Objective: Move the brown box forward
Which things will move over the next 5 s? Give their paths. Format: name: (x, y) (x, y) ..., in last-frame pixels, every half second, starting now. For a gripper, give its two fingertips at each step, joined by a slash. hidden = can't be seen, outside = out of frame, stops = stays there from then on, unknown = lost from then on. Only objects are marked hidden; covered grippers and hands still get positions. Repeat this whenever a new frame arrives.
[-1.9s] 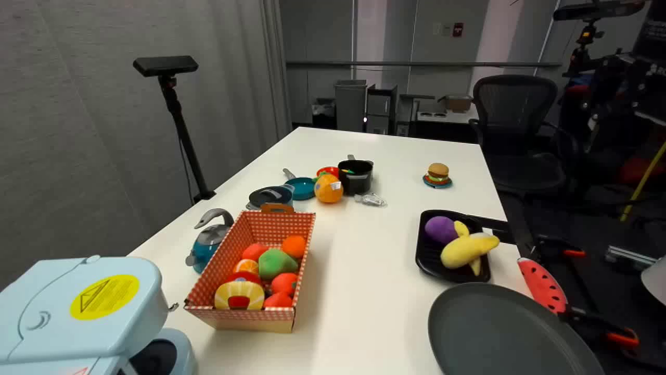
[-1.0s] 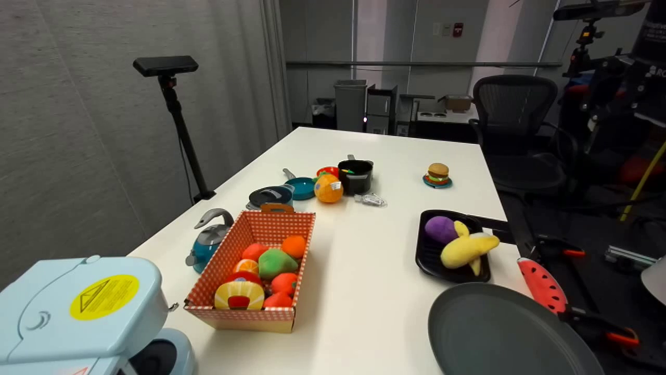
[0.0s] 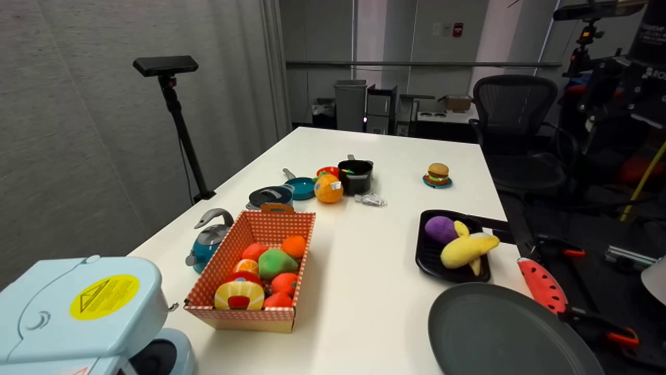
gripper: (592, 151)/(663, 195) (565, 148)/(621, 191) (517, 151)/(553, 192) (479, 148)/(504, 183) (456, 137)/(477, 167) (454, 135)/(475, 164) (453, 151)/(473, 181) (420, 166)/(431, 196) (371, 167)/(370, 196) (337, 169)/(328, 196) (308, 173)/(296, 201)

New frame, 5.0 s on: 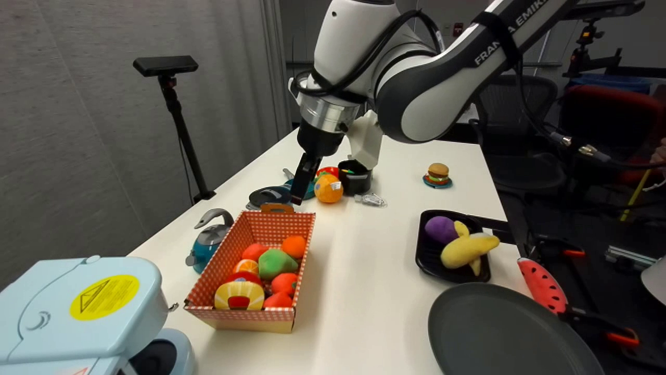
brown checkered box of toy fruit: (253, 271) (253, 271) (253, 271) (254, 271) (256, 272) (262, 272) (270, 273) (291, 278) (310, 282) (328, 285) (341, 287)
gripper: (308, 173)/(296, 201) (289, 187)/(276, 217) (287, 204)/(275, 237) (300, 223)/(288, 255) (307, 235)/(296, 267) (309, 237)/(297, 269) (318, 236)/(308, 269) (338, 239)/(333, 272) (355, 243)/(351, 275) (372, 248)/(370, 279) (387, 251)/(388, 283)

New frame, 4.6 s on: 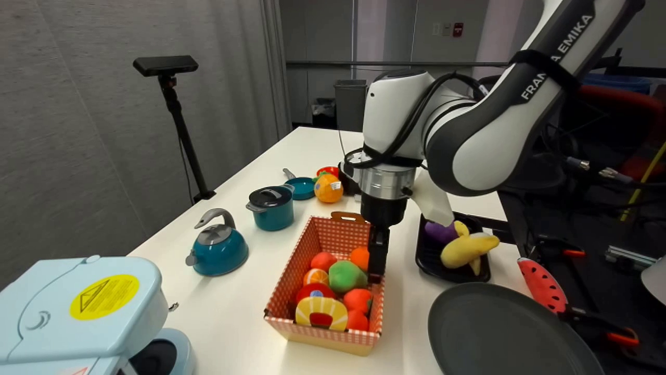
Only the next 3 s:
brown checkered box of toy fruit: (332, 285) (343, 288) (354, 290) (366, 293) (385, 297) stops
dark gray round plate: (514, 342) (514, 342) (514, 342) (515, 343) (524, 359) stops
gripper: (375, 248)/(373, 279) (390, 253)/(393, 286) (410, 265)/(418, 300) (425, 275)/(435, 309) (445, 293)/(470, 332) (434, 268)/(455, 303) (425, 206)/(446, 231)

